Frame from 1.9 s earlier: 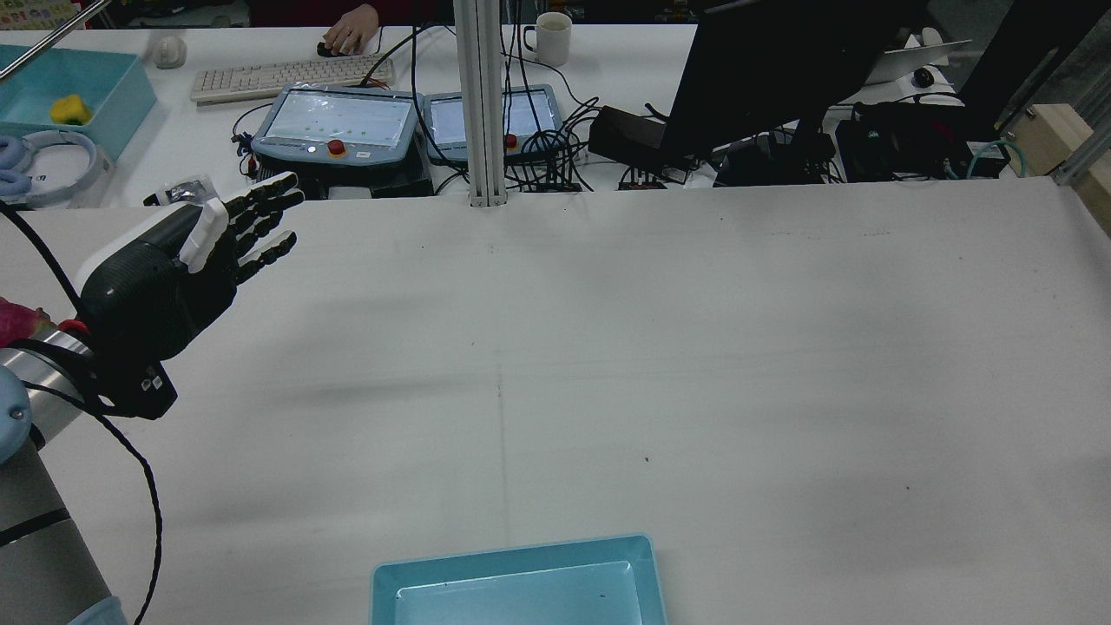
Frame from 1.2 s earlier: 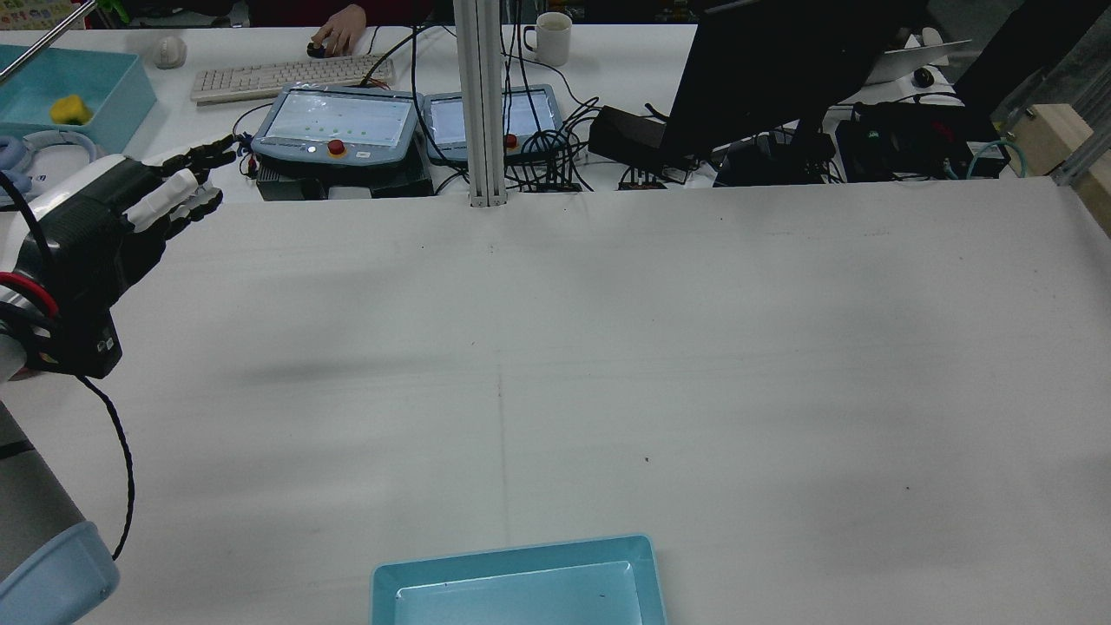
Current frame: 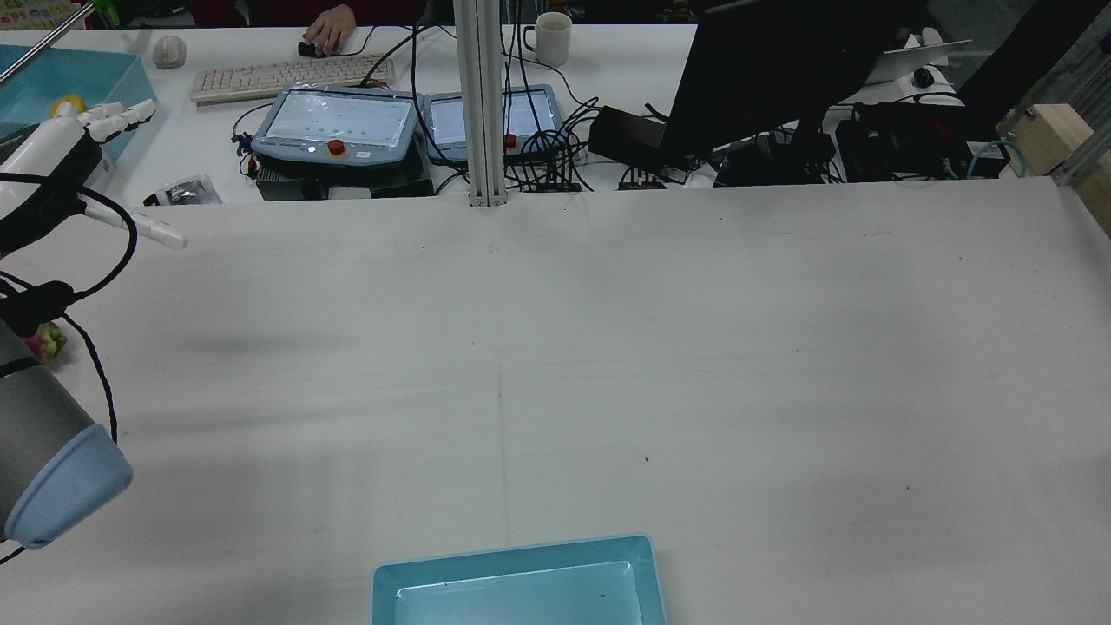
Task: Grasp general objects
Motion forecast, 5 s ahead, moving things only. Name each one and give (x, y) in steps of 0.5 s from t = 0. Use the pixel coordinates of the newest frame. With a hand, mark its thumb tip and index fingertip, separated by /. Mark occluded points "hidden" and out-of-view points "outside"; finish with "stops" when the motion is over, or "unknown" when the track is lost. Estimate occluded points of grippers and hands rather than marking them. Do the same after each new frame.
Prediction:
left hand (five-fingered robot hand): (184, 243)/(153, 106) (160, 255)/(135, 106) (128, 302)/(102, 158) (122, 336)/(90, 200) (116, 355)/(82, 235) (92, 364)/(54, 245) (78, 366)/(36, 245) (68, 375)/(28, 254) (56, 384)/(10, 262) (57, 382)/(12, 266) (56, 354)/(2, 309)

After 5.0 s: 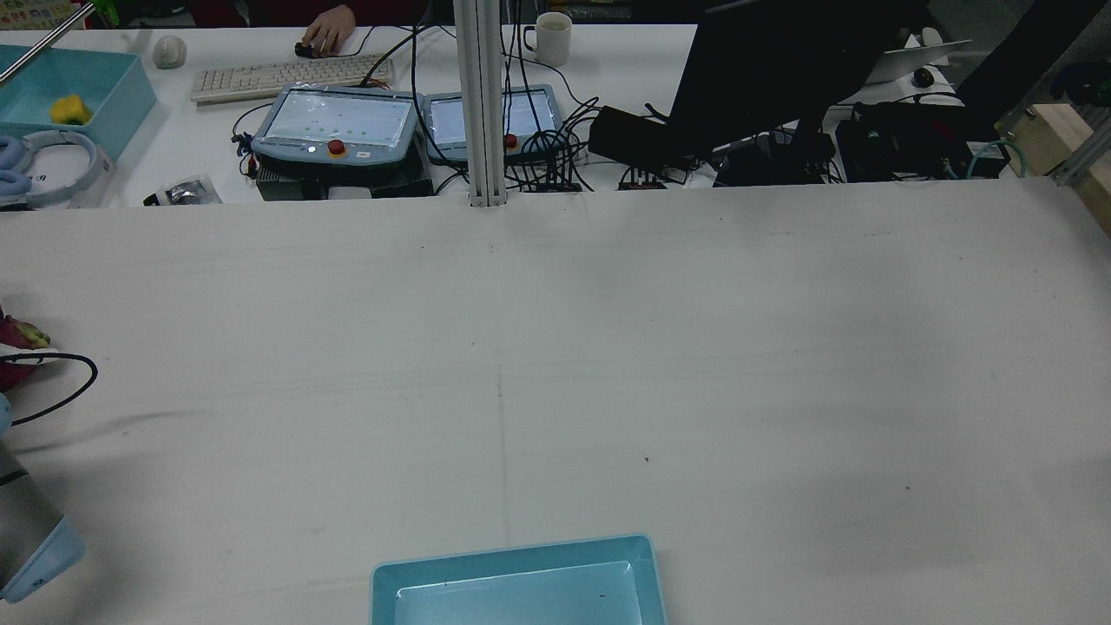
pink dragon fruit: (5, 352) (10, 371) (39, 429) (44, 420) (48, 420) (50, 432) stops
left hand (five-fingered robot hand): (56, 354)/(2, 309) (42, 335)/(0, 302) (13, 271)/(0, 253) (27, 273)/(2, 250) (29, 301)/(3, 258) (15, 368)/(0, 283) (39, 400)/(26, 274) (69, 432)/(54, 307) (68, 452)/(59, 325) (60, 467)/(58, 336) (52, 483)/(57, 347)

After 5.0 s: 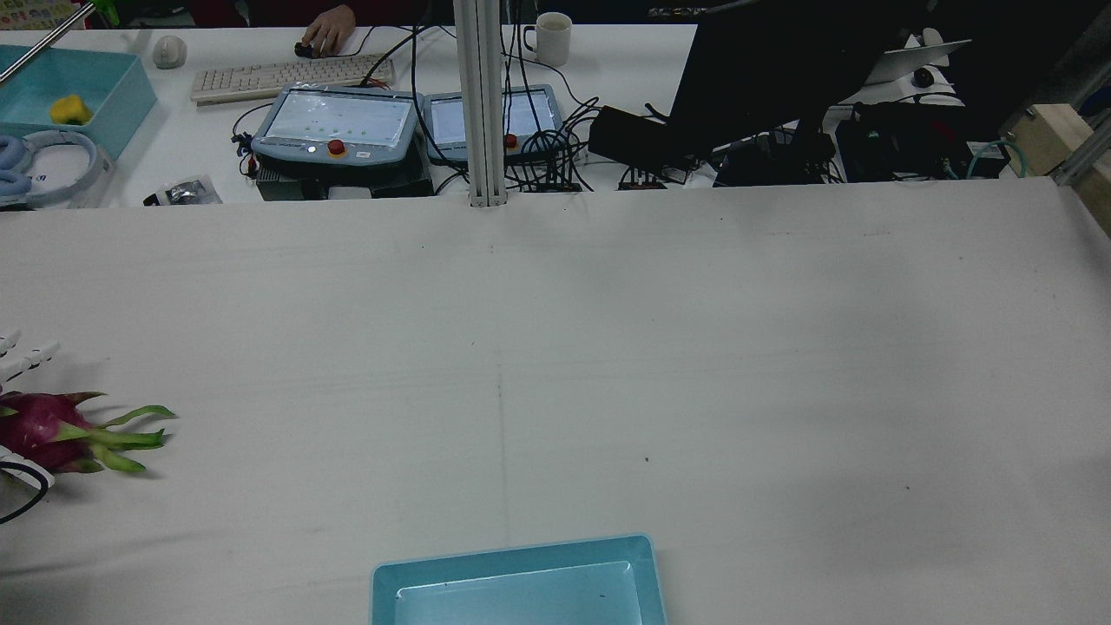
pink dragon fruit: (50, 434) (50, 434) (50, 434) (49, 432) (48, 430) (47, 428) (48, 422) (50, 395) (46, 303) (55, 278) (159, 237)
left hand (five-fingered robot hand): (52, 483)/(57, 347) (57, 482)/(55, 357) (60, 480)/(51, 366) (58, 475)/(39, 375) (56, 469)/(26, 384) (54, 464)/(16, 389) (54, 455)/(16, 382) (54, 424)/(15, 355) (38, 330)/(2, 266) (50, 304)/(13, 239) (137, 258)/(124, 196)

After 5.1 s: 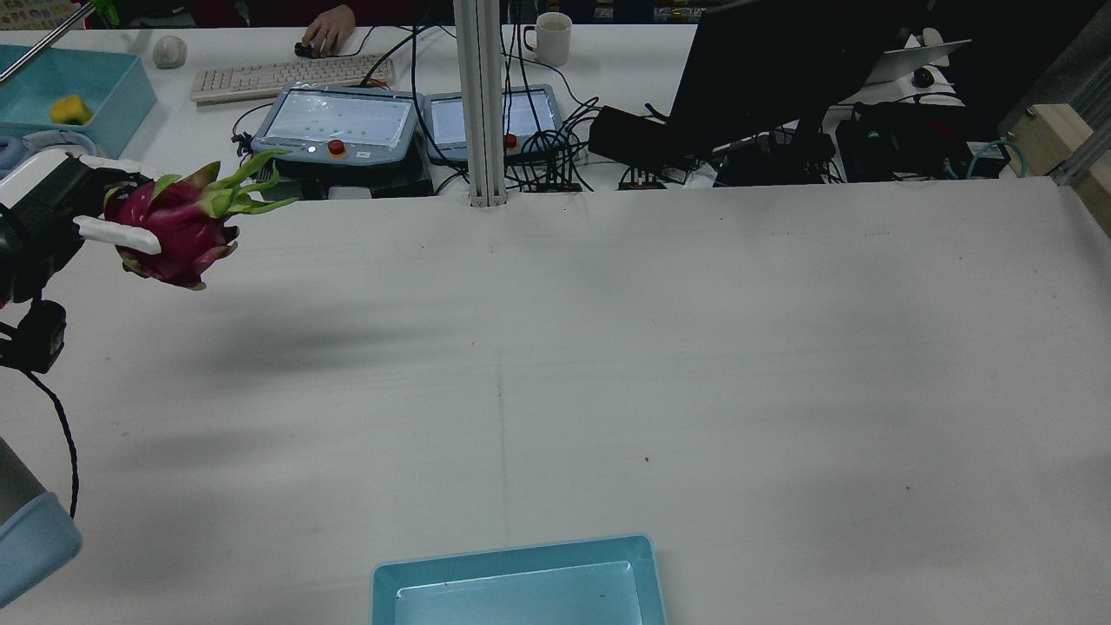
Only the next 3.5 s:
pink dragon fruit: (184, 227) (262, 260) (424, 395) (539, 504) (591, 564) (613, 591) (570, 619) (560, 622)
left hand (five-fingered robot hand): (158, 246)/(151, 186) (210, 280)/(269, 206) (353, 416)/(450, 331) (468, 532)/(561, 438) (519, 599)/(607, 501) (544, 621)/(628, 536) (574, 623)/(662, 504) (560, 580)/(644, 463)

